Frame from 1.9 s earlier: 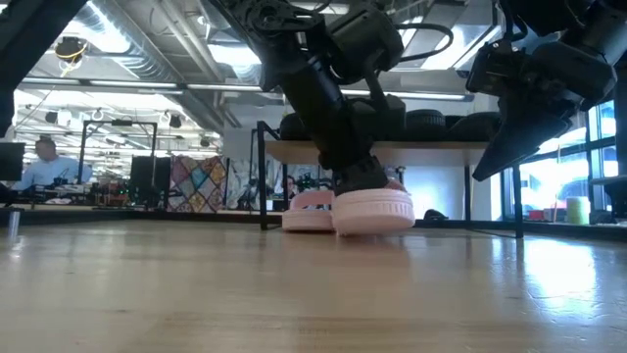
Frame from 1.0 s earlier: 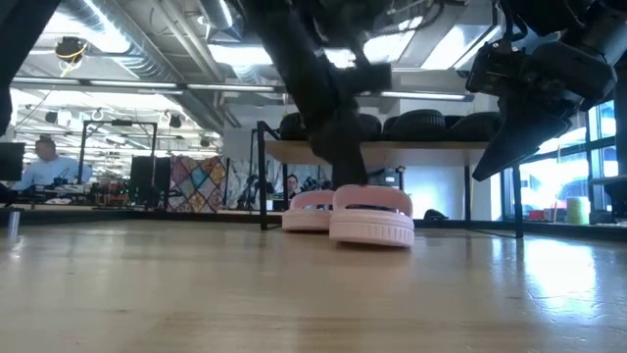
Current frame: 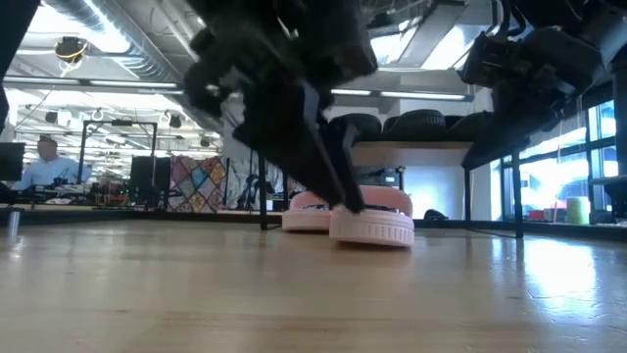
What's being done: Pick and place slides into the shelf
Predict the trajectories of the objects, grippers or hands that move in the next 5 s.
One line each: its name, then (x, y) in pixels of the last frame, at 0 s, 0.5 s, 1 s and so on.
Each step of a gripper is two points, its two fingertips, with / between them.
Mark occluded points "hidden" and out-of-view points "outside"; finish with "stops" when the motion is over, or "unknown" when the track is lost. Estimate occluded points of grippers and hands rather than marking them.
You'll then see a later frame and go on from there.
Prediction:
robot's left gripper: (357, 206)/(335, 199) (366, 222)/(358, 225) (370, 211)/(371, 214) (357, 208)/(357, 209) (336, 140)/(330, 132) (281, 100)/(271, 86) (233, 114)/(224, 101) (211, 119)/(200, 104) (211, 121)/(201, 108) (209, 99)/(196, 82) (195, 85)/(181, 67)
robot's right gripper: (468, 160)/(465, 167) (466, 159)/(463, 166) (467, 159)/(463, 166) (467, 159)/(462, 165) (436, 158)/(439, 160) (431, 166)/(435, 168) stops

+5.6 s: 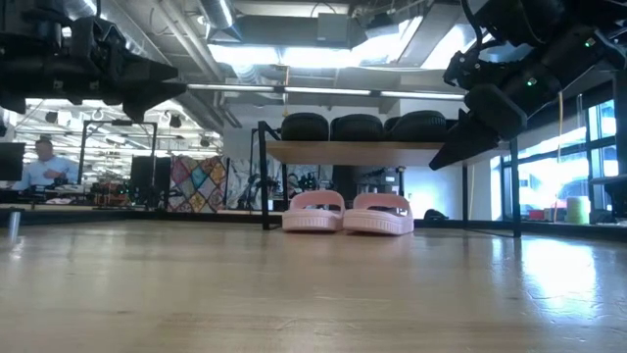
robot's left gripper: (185, 88)/(179, 73) (178, 96)/(175, 83) (176, 107)/(176, 95) stops
robot's right gripper: (431, 166)/(433, 166) (431, 166)/(433, 166) (429, 163)/(432, 163) (443, 148)/(447, 148) (466, 117)/(466, 121) (490, 96)/(487, 102) (499, 91)/(494, 98) stops

